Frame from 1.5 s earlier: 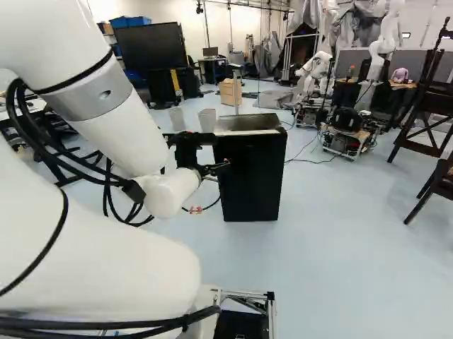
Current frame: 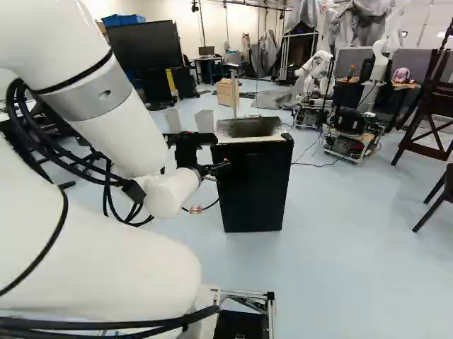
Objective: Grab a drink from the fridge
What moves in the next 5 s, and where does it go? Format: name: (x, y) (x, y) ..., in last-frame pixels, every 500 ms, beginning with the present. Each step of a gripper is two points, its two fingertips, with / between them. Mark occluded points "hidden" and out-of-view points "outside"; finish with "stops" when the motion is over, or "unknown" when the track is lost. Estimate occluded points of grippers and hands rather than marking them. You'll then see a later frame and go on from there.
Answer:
black gripper with orange fingertips: (193, 153)/(228, 160) (193, 153)/(228, 160) (193, 153)/(228, 160) (193, 153)/(228, 160) (192, 153)/(228, 160) (192, 150)/(226, 158) (192, 147)/(225, 155) (191, 146)/(223, 154) (190, 148)/(220, 157) (189, 153)/(216, 164) (187, 158)/(213, 170)

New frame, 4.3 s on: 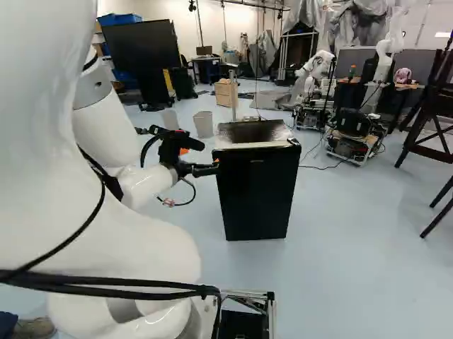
black gripper with orange fingertips: (189, 150)/(218, 160) (188, 157)/(214, 168) (186, 161)/(211, 172) (185, 159)/(207, 171) (184, 154)/(204, 167) (187, 151)/(205, 165) (193, 149)/(208, 166) (197, 150)/(210, 167) (198, 154)/(212, 170) (200, 157)/(214, 172) (203, 157)/(216, 172)

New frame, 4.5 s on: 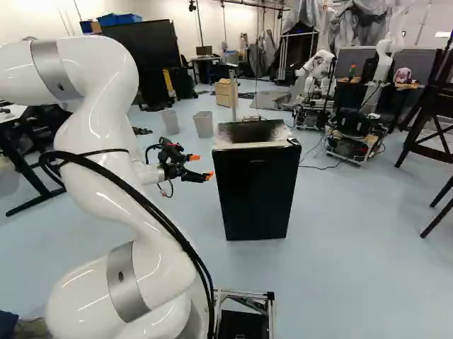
black gripper with orange fingertips: (200, 157)/(214, 172) (203, 157)/(216, 172) (206, 156)/(219, 172) (208, 157)/(221, 171) (208, 157)/(222, 170) (208, 156)/(222, 169) (209, 155)/(222, 167) (210, 154)/(223, 166) (212, 152)/(225, 165) stops

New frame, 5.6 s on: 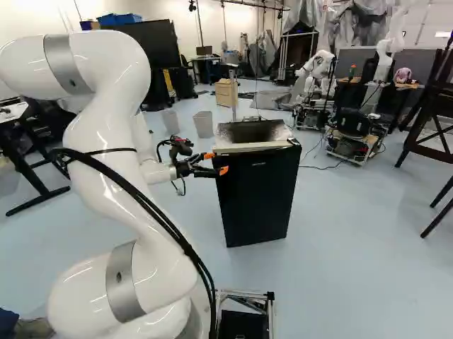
black mini fridge door: (257, 196) (257, 198) (258, 201) (258, 203) (260, 206) (264, 209) (269, 212) (274, 214) (280, 216) (284, 218) (286, 219)
black gripper with orange fingertips: (216, 155)/(229, 167) (217, 158)/(230, 172) (219, 163)/(233, 177) (222, 169)/(237, 183) (225, 175)/(241, 190) (231, 181)/(248, 198) (243, 189)/(258, 208) (255, 196)/(267, 219) (267, 202)/(277, 229) (277, 202)/(283, 232) (286, 201)/(290, 232)

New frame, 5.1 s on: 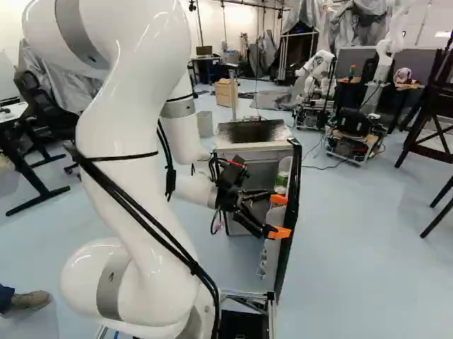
black mini fridge door: (287, 220) (292, 222) (298, 223) (305, 224) (312, 224) (316, 224) stops
black gripper with orange fingertips: (288, 201)/(291, 232) (299, 200)/(299, 232) (310, 200)/(307, 233) (322, 200)/(316, 233) (333, 200)/(325, 233) (335, 199)/(327, 232) (322, 194)/(323, 226) (300, 184)/(313, 211) (277, 177)/(297, 195) (258, 169)/(282, 181) (246, 167)/(272, 177)

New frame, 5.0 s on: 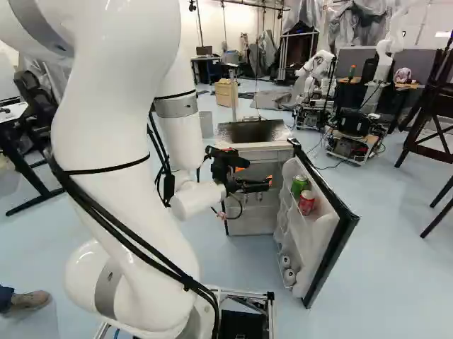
black gripper with orange fingertips: (246, 167)/(272, 177) (243, 167)/(271, 179) (244, 168)/(271, 182) (247, 170)/(273, 186) (252, 173)/(277, 191) (257, 175)/(280, 193) (262, 182)/(283, 202) (267, 189)/(287, 209) (272, 191)/(290, 212) (274, 190)/(291, 212) (276, 188)/(291, 210)

